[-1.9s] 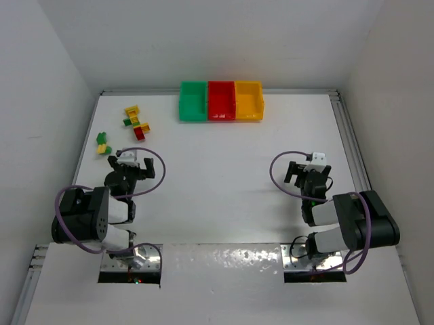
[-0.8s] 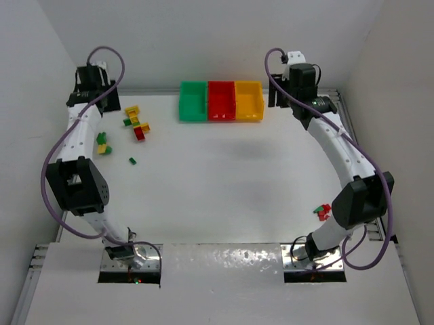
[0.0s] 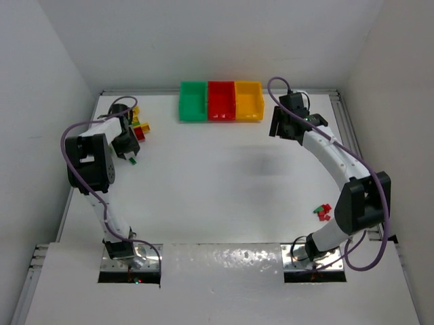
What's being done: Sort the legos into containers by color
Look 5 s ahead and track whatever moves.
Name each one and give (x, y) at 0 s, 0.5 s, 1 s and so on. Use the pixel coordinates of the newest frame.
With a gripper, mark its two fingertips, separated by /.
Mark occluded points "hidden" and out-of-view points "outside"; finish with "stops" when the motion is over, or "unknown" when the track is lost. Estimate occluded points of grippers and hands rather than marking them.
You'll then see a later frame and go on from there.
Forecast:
small green lego: (132, 161) (132, 161) hidden hidden hidden (191, 103) stops
robot's left gripper: (126, 158)/(133, 155) (131, 161)/(131, 160) (145, 112)/(146, 112) (189, 88)/(190, 89) (186, 87)/(195, 87) (180, 81)/(189, 82) (162, 82)/(170, 82) (158, 84)/(166, 85) (148, 95)/(157, 96) (126, 91)/(134, 90) (128, 90)/(136, 89)
robot's right gripper: (277, 132)/(293, 134) (279, 129)/(296, 132) (278, 128)/(295, 131) (276, 131)/(292, 133) (277, 131)/(295, 133) (306, 165)/(323, 175) (315, 199)/(327, 210) (318, 194)/(326, 203) (317, 197)/(323, 203) (319, 198)/(325, 203) (314, 210)/(320, 216)

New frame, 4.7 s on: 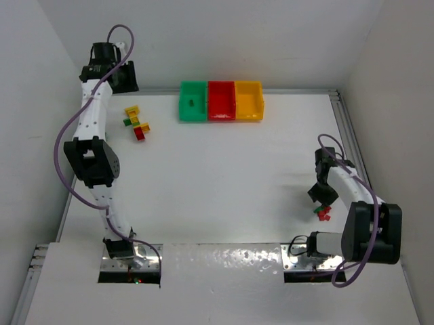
small green lego: (318, 210) (318, 210) (318, 210) hidden hidden (210, 132) hidden hidden (198, 126) hidden hidden
robot's left gripper: (128, 90)/(136, 89) (129, 90)/(136, 89) (128, 90)/(136, 89) (129, 91)/(137, 90) (141, 95)/(153, 95) (182, 115)/(193, 117) (201, 125)/(210, 126) (204, 126)/(207, 126) (204, 126)/(206, 126) (186, 91)/(188, 91) (185, 94)/(190, 94)
robot's right gripper: (317, 202)/(323, 207) (314, 208)/(319, 213) (314, 207)/(317, 209) (315, 201)/(315, 201) (246, 133)/(246, 133) (212, 136)/(213, 136) (206, 133)/(206, 133) (207, 130)/(207, 130) (201, 133)/(214, 127) (219, 143)/(238, 135) (262, 151)/(283, 151)

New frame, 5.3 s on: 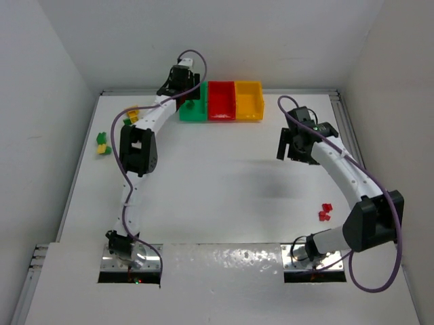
robot's left gripper: (182, 92)/(195, 92) (183, 81)/(196, 82) (177, 85)/(191, 86) (174, 81)/(188, 82) (174, 83)/(188, 85) (174, 84)/(188, 85) (174, 84)/(188, 85) (175, 84)/(188, 86) (175, 84)/(189, 86) (175, 84)/(189, 86) (172, 84)/(185, 85)
robot's right gripper: (286, 158)/(309, 162) (326, 206)/(340, 220) (335, 220)/(338, 233) (336, 223)/(336, 229) (338, 217)/(339, 226) (334, 227)/(334, 237) (334, 230)/(334, 235) (333, 230)/(333, 235) (333, 233)/(333, 233) (343, 214)/(343, 214) (332, 167)/(332, 167)

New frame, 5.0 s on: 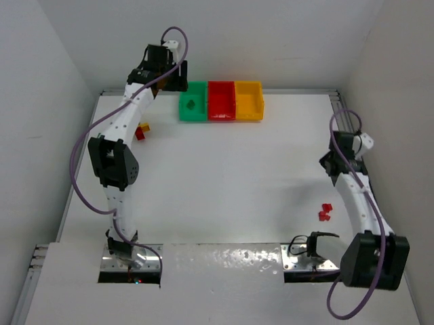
robot's left gripper: (171, 84)/(185, 86) (148, 88)/(163, 89) (141, 95)/(156, 95) (141, 96)/(155, 96) (140, 97)/(155, 97) (142, 92)/(156, 92) (136, 99)/(149, 99) stops
robot's right gripper: (329, 162)/(329, 162) (258, 100)/(258, 100) (218, 96)/(218, 96) (216, 97)/(222, 97) (243, 90)/(259, 91) (313, 204)/(323, 210) (312, 217)/(322, 224) (317, 215)/(323, 218) (319, 215)/(328, 220) (322, 211)/(325, 213) (307, 190)/(310, 190)

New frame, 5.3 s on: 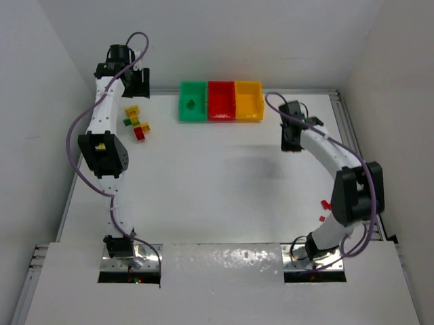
robot's left gripper: (133, 97)/(147, 97) (130, 104)/(144, 104) (130, 107)/(144, 107) (131, 107)/(145, 107) (130, 101)/(144, 101) (130, 94)/(145, 94) (128, 95)/(142, 95) (128, 95)/(142, 95) (127, 95)/(141, 95) (126, 95)/(141, 95) (128, 99)/(142, 99)
robot's right gripper: (289, 149)/(292, 149) (231, 90)/(234, 90) (221, 92)/(224, 92) (221, 93)/(225, 93) (316, 140)/(323, 143) (318, 207)/(330, 216) (319, 197)/(335, 200) (318, 205)/(331, 201) (322, 206)/(329, 203) (323, 196)/(323, 196) (255, 105)/(256, 105)

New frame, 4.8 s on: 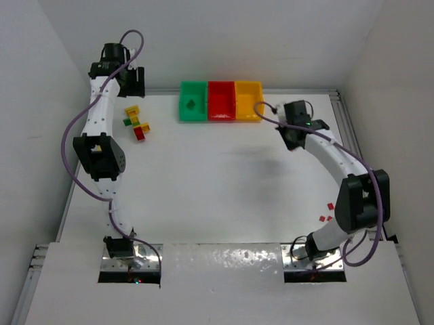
robot's left gripper: (127, 96)/(141, 96) (128, 107)/(142, 107) (126, 106)/(141, 106) (127, 106)/(141, 106) (128, 96)/(142, 96) (128, 97)/(143, 97) stops
robot's right gripper: (293, 144)/(294, 144) (225, 92)/(225, 92) (218, 92)/(224, 90) (229, 89)/(241, 88) (329, 190)/(338, 199) (320, 220)/(324, 228) (322, 210)/(325, 219) (323, 213)/(325, 220) (325, 217)/(326, 223) (326, 217)/(326, 220) (327, 214)/(327, 215)

